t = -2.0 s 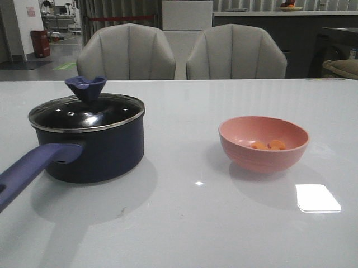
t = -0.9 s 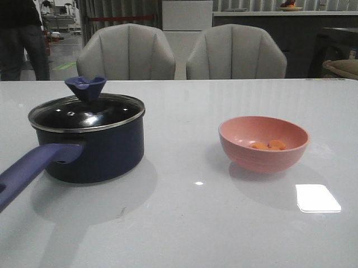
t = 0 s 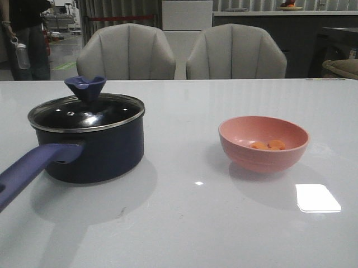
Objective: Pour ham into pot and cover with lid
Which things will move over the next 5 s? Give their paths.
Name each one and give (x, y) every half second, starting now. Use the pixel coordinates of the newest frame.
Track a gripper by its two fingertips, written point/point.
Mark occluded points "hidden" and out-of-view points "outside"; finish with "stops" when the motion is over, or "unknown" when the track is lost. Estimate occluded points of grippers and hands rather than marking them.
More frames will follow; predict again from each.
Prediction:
glass pot lid with blue knob: (87, 108) (87, 108) (87, 108) (87, 108) (87, 108) (87, 108) (87, 108) (87, 108) (87, 108) (87, 108) (90, 98)
robot's left gripper: outside outside outside outside (44, 67)/(88, 59) (82, 88)/(123, 85) (89, 102)/(129, 100) (92, 113)/(132, 110) (97, 116)/(132, 113) (100, 115)/(129, 113) (102, 108)/(130, 106)

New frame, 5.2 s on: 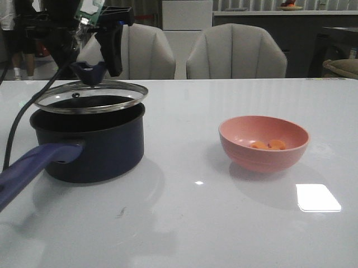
glass pot lid with blue knob: (91, 92) (54, 92) (16, 91) (0, 132) (1, 161) stops
robot's left gripper: (103, 98)/(131, 96) (84, 93)/(112, 92) outside/(2, 71) outside outside outside outside outside outside stops

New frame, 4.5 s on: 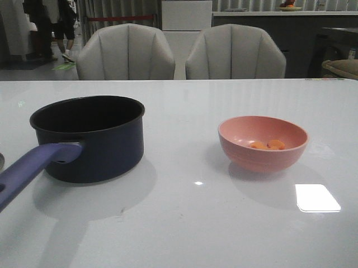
pink bowl: (264, 143) (264, 143) (264, 143) (267, 142) (269, 138) (220, 123) (119, 93) (87, 28) (92, 34) (87, 49) (83, 56)
orange ham slices: (268, 147) (268, 147) (268, 147) (270, 146) (272, 141) (226, 127) (129, 100) (91, 46) (97, 60) (97, 82) (91, 94)
robot's right gripper: outside outside (342, 61)/outside (295, 111)/(327, 116) (294, 123)/(305, 125) (271, 80)/(282, 81) (139, 66)/(152, 69) outside outside outside outside

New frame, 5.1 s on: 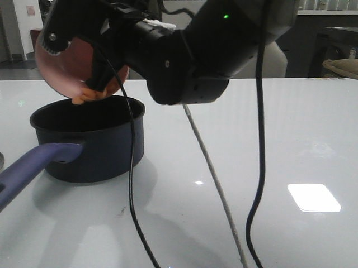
pink bowl: (82, 56) (81, 46) (118, 38) (171, 31) (234, 59) (278, 123) (271, 147) stops
robot's right gripper: (104, 0)/outside outside outside outside (281, 21)/(291, 21) (300, 107)/(310, 106) (289, 118)/(311, 118) outside outside stops

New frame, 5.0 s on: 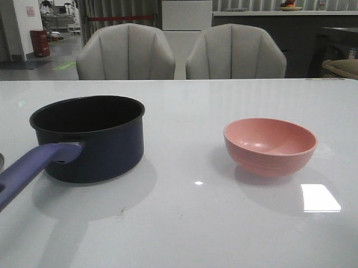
glass pot lid with blue knob: (1, 161) (1, 161) (1, 161) (1, 161) (1, 161) (1, 161) (1, 161) (4, 155) (20, 125) (35, 95) (52, 84)
robot's left gripper: outside outside outside outside outside outside outside outside outside outside/(10, 99) (91, 104)/(116, 105)

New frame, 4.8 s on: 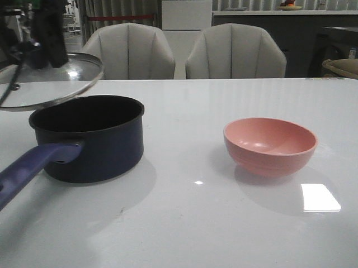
glass pot lid with blue knob: (44, 78) (62, 92) (81, 105) (85, 108) stops
robot's left gripper: (58, 91)/(85, 92) (101, 111)/(125, 112) (102, 116)/(125, 118) (102, 120)/(128, 122) (102, 120)/(131, 122) (103, 100)/(133, 102) (59, 32)/(93, 35) outside outside stops

